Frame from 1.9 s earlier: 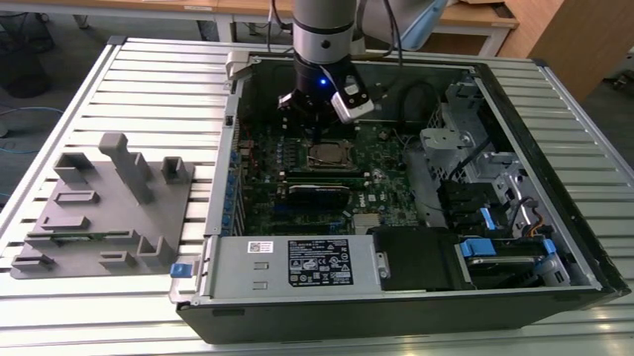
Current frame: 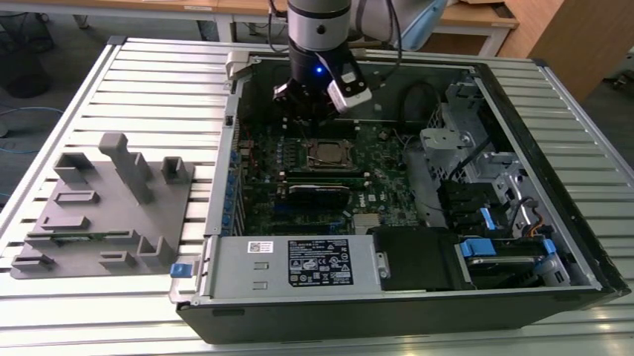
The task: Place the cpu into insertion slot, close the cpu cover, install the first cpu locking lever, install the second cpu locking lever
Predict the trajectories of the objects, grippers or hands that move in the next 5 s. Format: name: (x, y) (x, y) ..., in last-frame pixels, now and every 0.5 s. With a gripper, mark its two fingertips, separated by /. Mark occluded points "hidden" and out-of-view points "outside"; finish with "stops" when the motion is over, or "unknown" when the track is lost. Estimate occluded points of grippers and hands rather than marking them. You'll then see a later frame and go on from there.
gripper: (315, 143)/(314, 143) (310, 143)/(310, 143) (303, 143)/(302, 143) (298, 143)/(298, 143) (298, 141)/(298, 141) (298, 138)/(298, 138) (294, 139)/(293, 139) (291, 138)/(290, 138) (290, 137)/(290, 137) stops

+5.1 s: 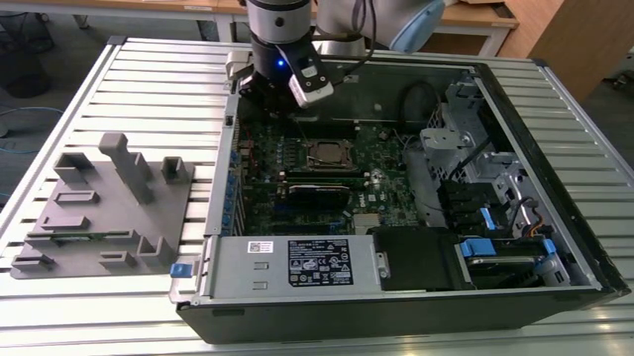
metal cpu locking lever: (302, 131) (302, 131) (302, 131) (302, 131) (302, 131) (303, 130) (304, 129) (308, 129) (315, 130) (322, 130) (325, 131)
gripper: (285, 136)/(285, 136) (286, 133)/(285, 133) (286, 128)/(285, 128) (286, 126)/(285, 126) (286, 126)/(286, 126) (289, 126)/(289, 126) (293, 126)/(293, 126) (299, 126)/(298, 126) (304, 126)/(304, 126) (309, 126)/(309, 126) (311, 126)/(311, 126)

